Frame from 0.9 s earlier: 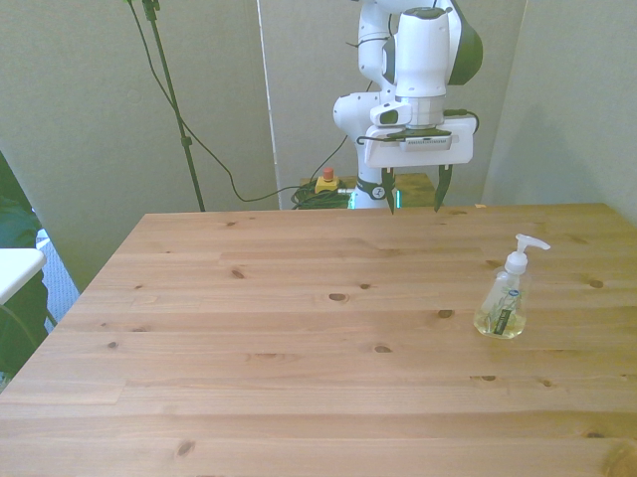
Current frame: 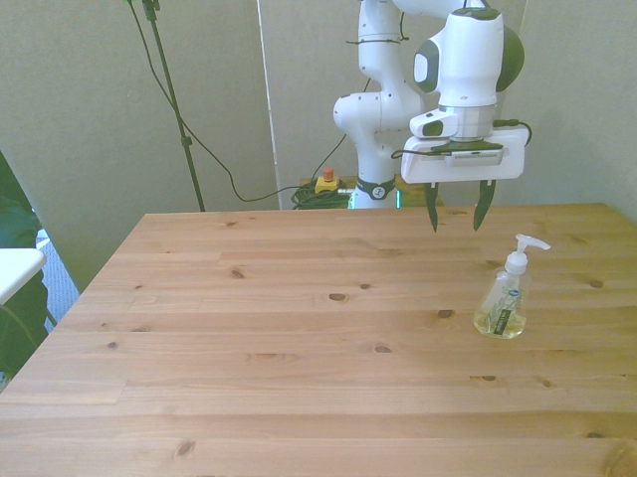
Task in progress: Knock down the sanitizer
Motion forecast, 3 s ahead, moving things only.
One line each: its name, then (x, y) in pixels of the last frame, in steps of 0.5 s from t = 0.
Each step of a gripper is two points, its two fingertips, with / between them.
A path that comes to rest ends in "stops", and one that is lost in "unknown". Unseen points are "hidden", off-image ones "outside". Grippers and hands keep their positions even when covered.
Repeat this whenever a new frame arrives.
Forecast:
clear sanitizer pump bottle: (507, 296) (507, 296) (507, 297) (516, 343) (526, 390) stops
robot gripper: (435, 232)/(476, 231) (468, 253)/(491, 253) (493, 276)/(503, 276) (504, 301)/(509, 301) (503, 307)/(507, 307) (494, 286)/(499, 286) (485, 265)/(491, 265)

